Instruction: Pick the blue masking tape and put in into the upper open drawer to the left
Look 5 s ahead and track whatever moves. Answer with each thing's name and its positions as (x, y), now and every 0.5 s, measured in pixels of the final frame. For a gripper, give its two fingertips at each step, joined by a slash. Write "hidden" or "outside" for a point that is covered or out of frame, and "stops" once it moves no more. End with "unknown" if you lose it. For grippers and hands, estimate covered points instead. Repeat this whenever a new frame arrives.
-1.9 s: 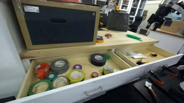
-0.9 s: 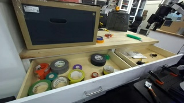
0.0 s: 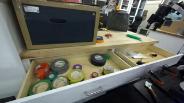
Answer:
gripper: (153, 31)/(147, 29) (152, 30)/(146, 28) (143, 26)/(137, 24) (134, 27)/(127, 26) (126, 30)/(119, 29) (117, 31)/(110, 30) (111, 34)/(105, 34) (107, 34)/(101, 35) (105, 36)/(102, 37) (104, 36)/(103, 36) (102, 34)/(102, 34)

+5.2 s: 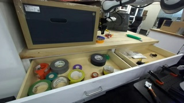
blue masking tape roll: (101, 38) (101, 38) (101, 38) (101, 38) (101, 38) (101, 38) (101, 38) (102, 37) (106, 32) (113, 29) (113, 33)
gripper: (103, 34)/(102, 34) (106, 33)/(103, 35) (106, 35)/(102, 36) (108, 35)/(104, 36) (107, 37)/(103, 35) (107, 38)/(102, 37) (107, 40)/(104, 39) (105, 40)/(104, 40) (107, 34)/(107, 34) (114, 30)/(114, 30) (112, 34)/(113, 34)

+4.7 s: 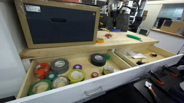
blue masking tape roll: (115, 30) (111, 36) (111, 37) (109, 43) (106, 48) (101, 51) (96, 55) (93, 58) (92, 60) (91, 65) (91, 67)
gripper: (115, 31)/(115, 31) (110, 35)/(110, 35) (110, 35)/(110, 36) (109, 41)/(110, 42) (105, 45)/(105, 46) (101, 46)/(101, 47) (97, 53)/(97, 54) (94, 55)/(94, 55) (94, 56)/(94, 57) (92, 63)/(91, 64) (93, 63)/(93, 64)

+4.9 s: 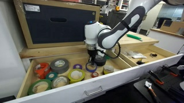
gripper: (93, 64)/(92, 64) (94, 63)/(93, 64) (92, 61)/(90, 66) (88, 58)/(85, 65) (97, 59)/(95, 66) (118, 58)/(117, 65) (127, 51)/(125, 56) (127, 44)/(124, 46) (126, 32)/(123, 33) (129, 20)/(123, 19) (130, 15)/(123, 12)

